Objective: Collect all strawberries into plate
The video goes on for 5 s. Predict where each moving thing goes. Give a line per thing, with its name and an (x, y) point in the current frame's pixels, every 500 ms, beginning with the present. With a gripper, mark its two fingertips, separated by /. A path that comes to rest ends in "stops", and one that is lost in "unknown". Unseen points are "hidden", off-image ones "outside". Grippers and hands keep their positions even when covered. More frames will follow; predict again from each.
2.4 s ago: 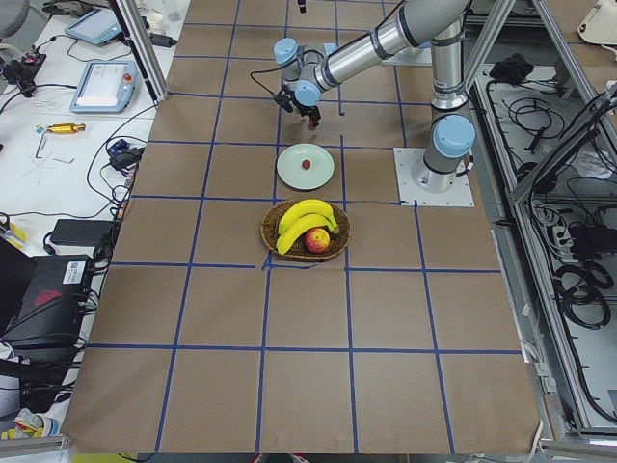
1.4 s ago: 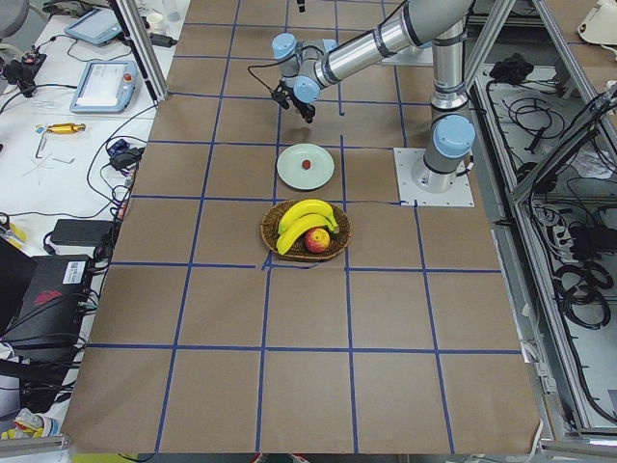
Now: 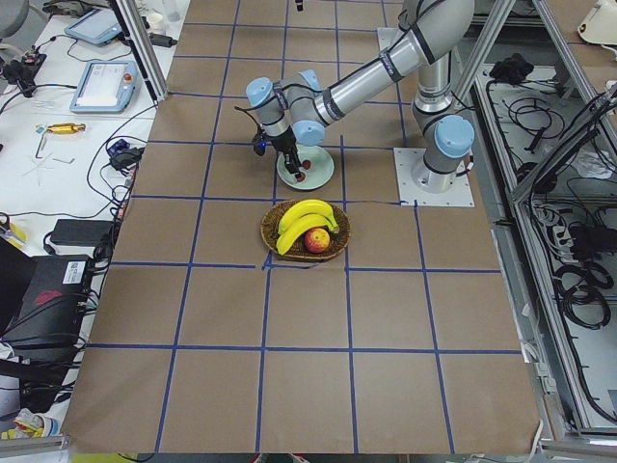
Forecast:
red strawberry: hidden hidden (300, 104) (300, 104) (300, 104) (300, 104) (300, 104) (300, 104) (301, 102) (297, 114) (293, 127)
robot's left gripper: (300, 177)/(300, 169) (297, 172)/(297, 156) (292, 144)/(292, 129) (294, 123)/(295, 108) (295, 106)/(292, 90) (294, 107)/(291, 91) (297, 109)/(292, 95) (298, 111)/(294, 99) (297, 108)/(296, 103) (292, 106)/(291, 102) (285, 126)/(285, 121)

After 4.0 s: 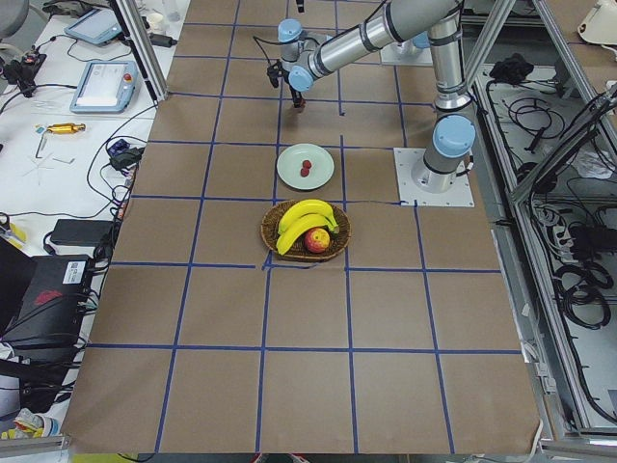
red strawberry: (301, 102) (297, 115) (292, 127) (289, 141) (287, 159) (286, 171) (286, 167) stops
robot's left gripper: (297, 108)/(296, 103) (292, 107)/(291, 103) (284, 127)/(284, 122) (287, 147)/(288, 142) (292, 161)/(295, 153) (278, 154)/(283, 137) (268, 116)/(271, 99) (281, 91)/(282, 73) (295, 83)/(293, 65) (300, 74)/(302, 57) (303, 73)/(306, 55)
robot's right gripper: (300, 13)/outside (300, 13)/outside (300, 12)/outside (299, 12)/outside (299, 13)/outside (299, 10)/outside (303, 1)/outside outside outside outside outside

